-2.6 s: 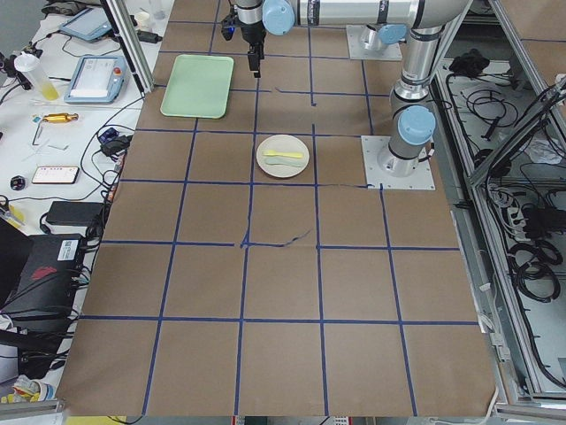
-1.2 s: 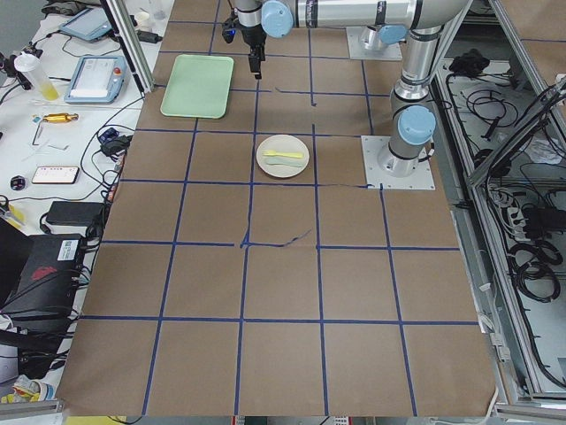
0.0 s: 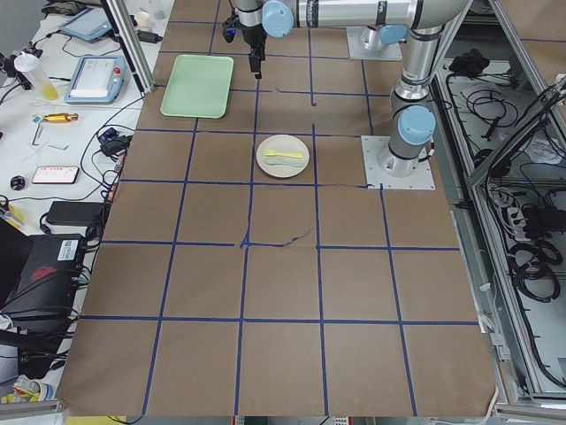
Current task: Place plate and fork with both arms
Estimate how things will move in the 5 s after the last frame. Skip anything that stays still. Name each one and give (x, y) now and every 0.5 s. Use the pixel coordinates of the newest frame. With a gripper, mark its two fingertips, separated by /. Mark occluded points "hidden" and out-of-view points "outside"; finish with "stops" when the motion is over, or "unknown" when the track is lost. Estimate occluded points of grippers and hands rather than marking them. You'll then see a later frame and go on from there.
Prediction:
robot's left gripper: (259, 80)/(262, 63) (259, 80)/(262, 63) (259, 79)/(262, 62) (259, 78)/(262, 60) (257, 81)/(259, 64) (255, 114)/(255, 95) (265, 153)/(263, 132) (276, 173)/(275, 152) (282, 180)/(282, 162) (284, 184)/(285, 167) (286, 180)/(287, 176)

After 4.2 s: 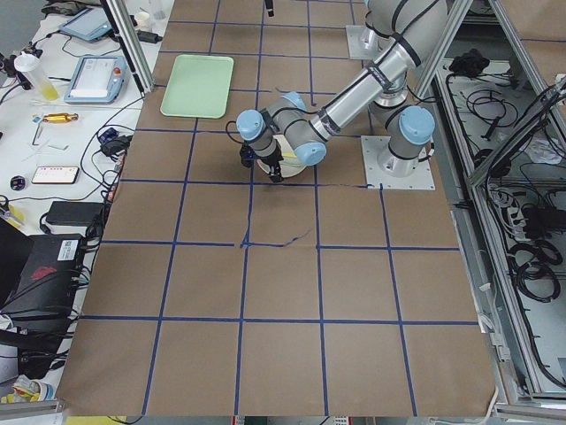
cream round plate: (283, 156) (283, 156) (281, 155) (279, 153) (263, 136) (246, 118) (229, 101) (216, 92) (203, 84) (197, 80) (197, 80)
robot's left gripper: (283, 182)/(283, 164) (285, 185)/(286, 170) (285, 177)/(285, 176) (279, 174)/(279, 173) (273, 166)/(273, 165) (256, 148)/(256, 147) (234, 120)/(234, 119) (212, 99)/(212, 98) (202, 94)/(201, 93) stops

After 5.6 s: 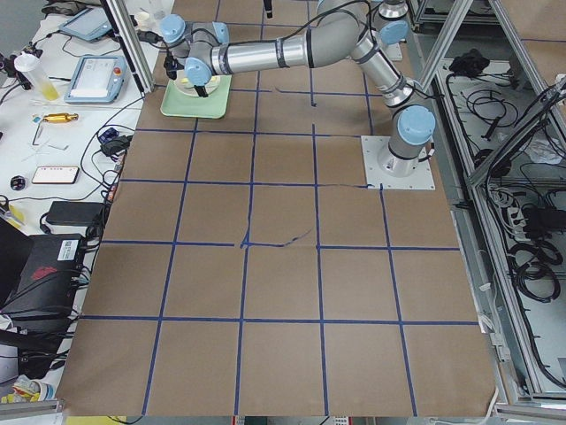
robot's left gripper: (208, 99)/(205, 81) (226, 128)/(225, 112) (236, 132)/(234, 115) (252, 113)/(249, 96) (267, 105)/(263, 88) stops
robot's right gripper: (266, 20)/(265, 7) (251, 26)/(250, 14) (235, 38)/(234, 26) (225, 58)/(224, 47) (215, 67)/(214, 56) (207, 72)/(205, 64) (204, 77)/(202, 70) (206, 81)/(204, 75) (206, 82)/(205, 76) (206, 81)/(205, 78) (204, 77)/(204, 76)

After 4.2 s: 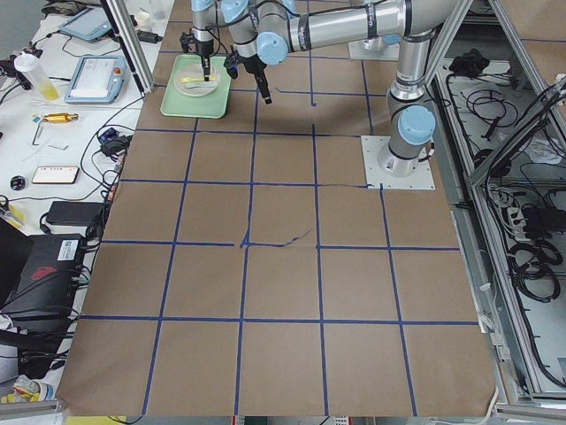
yellow fork: (198, 80) (197, 78) (196, 76) (194, 65) (197, 61) (201, 60) stops
robot's left gripper: (270, 104)/(265, 90) (270, 105)/(265, 91) (269, 106)/(265, 91) (269, 106)/(264, 91) (268, 105)/(264, 90) (269, 105)/(264, 90) (268, 106)/(264, 91) (263, 104)/(258, 89) (251, 100)/(247, 83) (250, 88)/(250, 71) (256, 75)/(256, 58)
robot's right gripper: (206, 82)/(205, 77) (205, 80)/(205, 78) (204, 76)/(204, 75) (203, 67)/(203, 66) (202, 53)/(202, 52) (207, 50)/(207, 50) (209, 50)/(209, 50) (228, 34)/(228, 26) (246, 4)/outside outside outside

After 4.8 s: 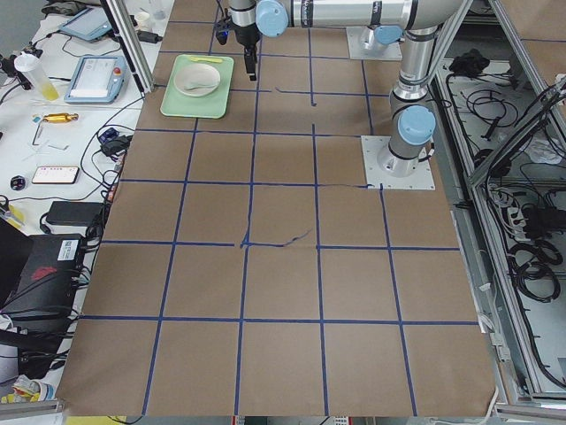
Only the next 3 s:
robot's left gripper: (254, 80)/(255, 64) (257, 71)/(257, 54) (257, 69)/(258, 52) (264, 73)/(265, 56) (271, 78)/(271, 62) stops

